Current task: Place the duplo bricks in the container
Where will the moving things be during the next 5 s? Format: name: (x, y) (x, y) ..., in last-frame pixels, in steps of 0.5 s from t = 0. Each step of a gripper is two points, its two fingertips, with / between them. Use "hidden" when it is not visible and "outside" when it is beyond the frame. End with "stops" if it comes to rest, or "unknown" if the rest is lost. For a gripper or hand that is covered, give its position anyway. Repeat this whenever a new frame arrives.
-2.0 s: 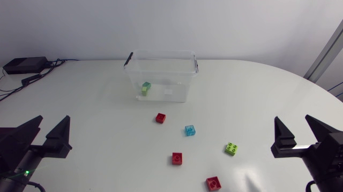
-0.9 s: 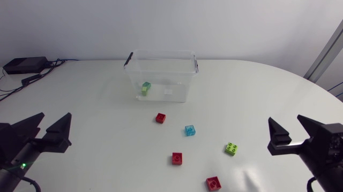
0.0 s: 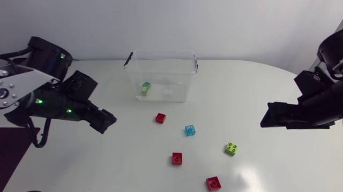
robot's left gripper: (99, 114)/(117, 126) (123, 123)/(136, 140) (133, 122)/(145, 140) (146, 122)/(156, 141) (150, 123)/(160, 142) (150, 122)/(160, 141) (149, 120)/(160, 140) (148, 119)/(159, 139) (149, 120)/(159, 139) (150, 121)/(161, 141) (149, 121)/(159, 142)
robot's right gripper: (258, 127)/(286, 130) (244, 157)/(271, 162) (239, 176)/(266, 177) outside outside outside outside outside outside outside outside

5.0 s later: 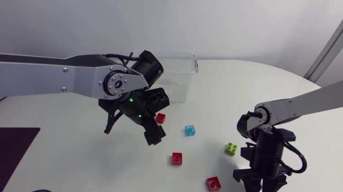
dark green duplo brick: hidden hidden hidden hidden (241, 126) (240, 86) (241, 83) (242, 79) (236, 73) (208, 63) (191, 64)
robot's left gripper: (149, 121)/(159, 142) (149, 121)/(159, 142) (148, 121)/(158, 141) (148, 125)/(157, 146) (162, 142)/(167, 167) (170, 142)/(172, 166) (176, 146)/(173, 170) (175, 155)/(171, 175) (173, 161)/(170, 174) (166, 137)/(165, 148) (164, 142)/(163, 154)
robot's right gripper: outside outside outside (249, 178)/(257, 177) (236, 122)/(244, 121) (235, 82)/(242, 82) (233, 74)/(240, 74) (235, 74)/(241, 74) (234, 68)/(241, 68) (197, 62)/(204, 61) (184, 53)/(190, 53)

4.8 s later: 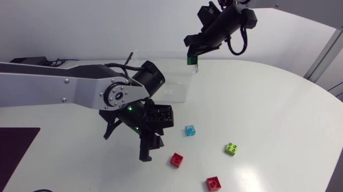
dark green duplo brick: (192, 60) (189, 69) (185, 79) (183, 85) hidden hidden (183, 85) stops
red duplo brick: (176, 160) (176, 160) (176, 160) (176, 157) (174, 149) (172, 134) (168, 90) (163, 62) (157, 73) (154, 90) hidden
lime green duplo brick: (231, 149) (231, 149) (231, 149) (231, 149) (231, 149) (231, 149) (231, 149) (231, 145) (223, 118) (209, 88) (198, 74)
robot's left gripper: (161, 139)/(161, 151) (167, 143)/(166, 159) (175, 153)/(172, 175) (176, 157)/(172, 177) (174, 159)/(172, 170) (169, 132)/(169, 142) (166, 88)/(170, 96) (158, 60)/(164, 65) (153, 62)/(160, 66) (143, 59)/(159, 70) (147, 85)/(161, 101)
robot's right gripper: (188, 57)/(195, 56) (181, 61)/(191, 60) (205, 44)/(224, 44) (215, 96)/(234, 92) (223, 134)/(238, 123) (229, 151)/(241, 138) (227, 157)/(235, 145) (231, 152)/(235, 147) (221, 126)/(225, 120) (206, 88)/(212, 84) (192, 71)/(198, 68)

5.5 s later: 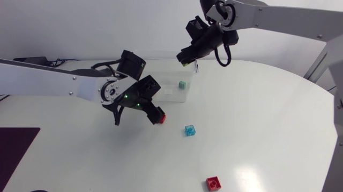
red duplo brick: (160, 118) (160, 118) (160, 118) (160, 118) (159, 118) (157, 118) (151, 103) (151, 95) (152, 89) (153, 83) (155, 84)
lime green duplo brick: (186, 61) (182, 72) (178, 82) (176, 86) stops
translucent blue duplo brick: (190, 130) (190, 130) (190, 130) (190, 130) (190, 130) (190, 130) (190, 131) (194, 124) (199, 115) (203, 107) (199, 81)
robot's left gripper: (150, 102)/(163, 118) (154, 113)/(166, 128) (151, 109)/(164, 122) (151, 111)/(165, 122) (151, 115)/(164, 123) (156, 118)/(162, 121) (150, 105)/(156, 108) (142, 70)/(149, 72) (147, 58)/(154, 60) (146, 58)/(159, 61) (138, 55)/(157, 64)
robot's right gripper: (183, 63)/(188, 60) (180, 65)/(195, 60) (197, 88)/(216, 81) (195, 115)/(213, 106) (188, 129)/(206, 119) (188, 133)/(206, 124) (183, 136)/(201, 127) (185, 132)/(195, 128) (190, 126)/(196, 124) (197, 113)/(205, 110) (194, 75)/(202, 73)

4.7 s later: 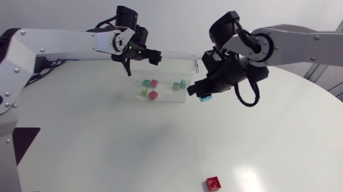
translucent blue duplo brick: (205, 97) (195, 71) (185, 63) (173, 93) (168, 95) stops
robot's left gripper: (142, 56)/(159, 61) (141, 66)/(159, 78) (156, 107)/(169, 127) (180, 136)/(189, 162) (195, 151)/(202, 180) (202, 165)/outside (203, 170)/outside (203, 172)/outside (203, 176)/outside (203, 179)/outside (203, 177)/(207, 188)
robot's right gripper: (198, 96)/(206, 94) (189, 71)/(196, 69) (180, 63)/(188, 62) (184, 65)/(204, 61) (223, 64)/(245, 64) (244, 88)/(265, 91) (246, 93)/(267, 96) (247, 92)/(268, 95) (247, 95)/(268, 97) (248, 94)/(268, 97) (249, 93)/(270, 95)

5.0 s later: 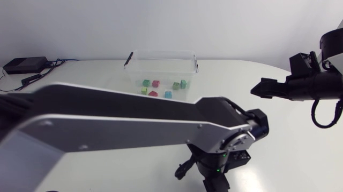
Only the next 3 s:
red duplo brick: (156, 84) (156, 84) (156, 84) (156, 84) (163, 83) stops
robot's left gripper: (203, 177)/(207, 188) (180, 114)/(186, 121) (153, 54)/(160, 58) (143, 60)/(149, 62) (126, 40)/(145, 48) (86, 26)/(114, 36) (42, 30)/(78, 40)
robot's right gripper: (249, 93)/(270, 95) (245, 101)/(267, 102) (241, 110)/(264, 108) (246, 115)/(270, 111) (249, 114)/(274, 109) (262, 106)/(292, 101) (278, 104)/(312, 99)

